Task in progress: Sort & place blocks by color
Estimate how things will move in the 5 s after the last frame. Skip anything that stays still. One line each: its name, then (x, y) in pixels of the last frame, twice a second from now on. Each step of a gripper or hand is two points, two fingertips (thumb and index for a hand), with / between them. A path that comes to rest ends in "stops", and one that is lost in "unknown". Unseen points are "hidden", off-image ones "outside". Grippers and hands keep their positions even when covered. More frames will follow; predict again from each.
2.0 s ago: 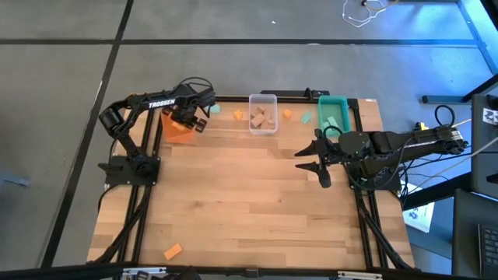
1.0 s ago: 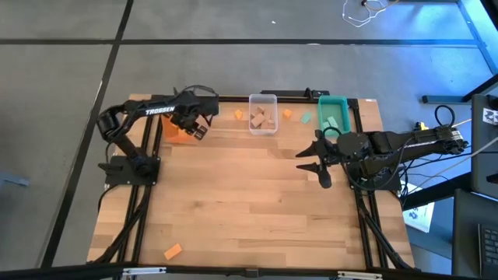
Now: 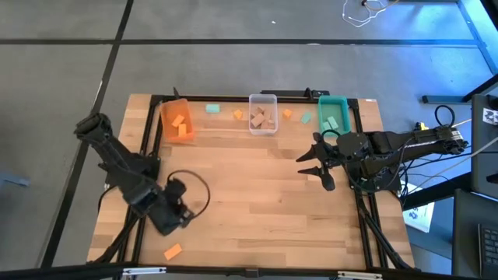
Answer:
orange rectangular block: (173, 251) (173, 251) (173, 251) hidden hidden hidden hidden hidden hidden hidden (170, 117)
robot's left gripper: (179, 205)/(186, 210) (171, 245)/(174, 253) (171, 249)/(173, 257) (174, 246)/(177, 255) (174, 246)/(177, 254) (177, 236)/(180, 242) (184, 194)/(188, 199) (174, 143)/(180, 146) (179, 117)/(185, 120) (177, 114)/(183, 116) (174, 113)/(182, 116)
robot's right gripper: (298, 172)/(296, 162) (298, 172)/(296, 162) (297, 168)/(296, 158) (296, 168)/(295, 158) (296, 168)/(296, 158) (296, 168)/(296, 158) (295, 159)/(296, 150) (292, 157)/(294, 148) stops

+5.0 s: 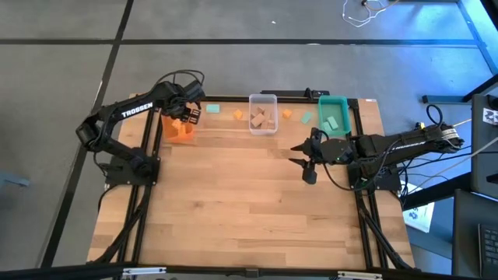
robot's left gripper: (174, 113)/(182, 116) (188, 118)/(195, 123) (208, 139)/(214, 146) (210, 157)/(215, 164) (210, 161)/(215, 168) stops
robot's right gripper: (289, 159)/(291, 150) (288, 148)/(292, 140) (289, 118)/(296, 113) (288, 109)/(294, 104) (287, 113)/(292, 108) (284, 114)/(289, 109) (286, 111)/(291, 106) (286, 113)/(291, 108) (286, 113)/(291, 108) (286, 115)/(290, 110) (287, 119)/(291, 114)

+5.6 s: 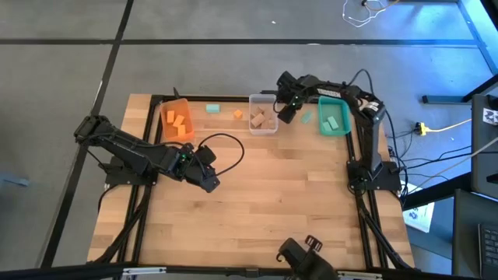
orange cube: hidden hidden (272, 177) (269, 183) (267, 183) (266, 184) (266, 184) (266, 186) (265, 187) (261, 184) (243, 166)
robot's left gripper: (209, 161)/(215, 169) (211, 161)/(214, 170) (236, 175)/(233, 185) (249, 186)/(246, 195) (262, 183)/(259, 191) (263, 181)/(259, 190) (267, 183)/(263, 191) (270, 183)/(266, 191) (270, 183)/(268, 188) (267, 182)/(264, 188) (248, 163)/(247, 170)
robot's right gripper: (288, 115)/(291, 110) (281, 130)/(283, 125) (273, 182)/(272, 176) (270, 189)/(268, 183) (267, 190)/(265, 183) (266, 191)/(264, 185) (267, 191)/(264, 185) (267, 192)/(264, 186) (267, 192)/(264, 186) (267, 193)/(262, 182) (264, 169)/(262, 155)

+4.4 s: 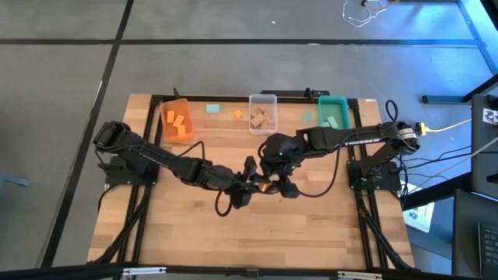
orange cube: (264, 186) (251, 174) (211, 131) hidden (176, 125) (174, 130) stops
robot's left gripper: (269, 182)/(266, 188) (255, 169)/(254, 176) (212, 128)/(216, 135) (180, 109)/(186, 111) (174, 116)/(180, 118) (172, 120)/(180, 123) (204, 103)/(211, 109) (215, 109)/(216, 117) (214, 102)/(215, 110) stops
robot's right gripper: (267, 193)/(263, 183) (265, 178)/(262, 164) (270, 147)/(273, 133) (277, 149)/(281, 136) stops

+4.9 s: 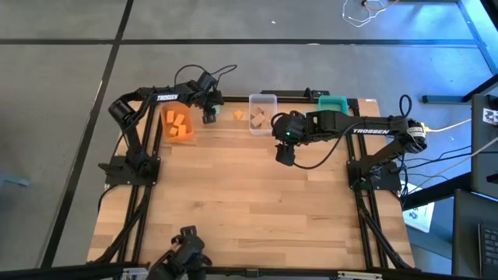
teal rectangular block: (212, 108) (212, 109) (214, 114) (218, 133) (222, 151) (227, 167) (230, 173) (232, 176) (234, 177) (235, 176) (244, 171)
robot's left gripper: (215, 104)/(216, 111) (214, 105)/(215, 112) (213, 117)/(214, 122) (215, 125)/(216, 130) (224, 144)/(223, 150) (229, 167)/(226, 172) (230, 173)/(227, 179) (235, 174)/(232, 180) (236, 174)/(232, 180) (237, 171)/(233, 179) (240, 162)/(236, 172)
robot's right gripper: (276, 147)/(280, 134) (276, 147)/(280, 134) (276, 147)/(280, 134) (277, 152)/(277, 139) (259, 166)/(253, 153) (243, 179)/(236, 168) (238, 179)/(231, 168) (237, 182)/(230, 171) (235, 181)/(231, 174) (235, 180)/(231, 174) (242, 181)/(239, 174)

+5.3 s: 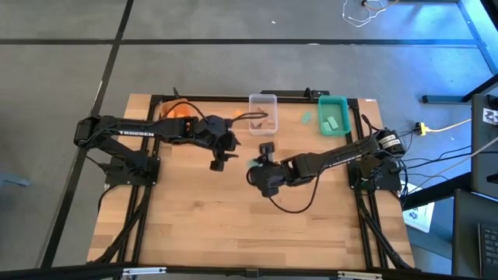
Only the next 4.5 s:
teal rectangular block: (254, 164) hidden hidden (327, 108) stops
human hand: outside outside outside outside outside outside outside (331, 274)/(328, 257) (325, 274)/(320, 260) (322, 273)/(317, 259)
robot's right gripper: (254, 170)/(253, 162) (285, 136)/(290, 130) (319, 111)/(325, 107) (333, 107)/(339, 103) (332, 110)/(339, 107) (319, 110)/(329, 105) (307, 118)/(309, 108) (311, 120)/(308, 110) (308, 122)/(301, 113) (310, 125)/(304, 117)

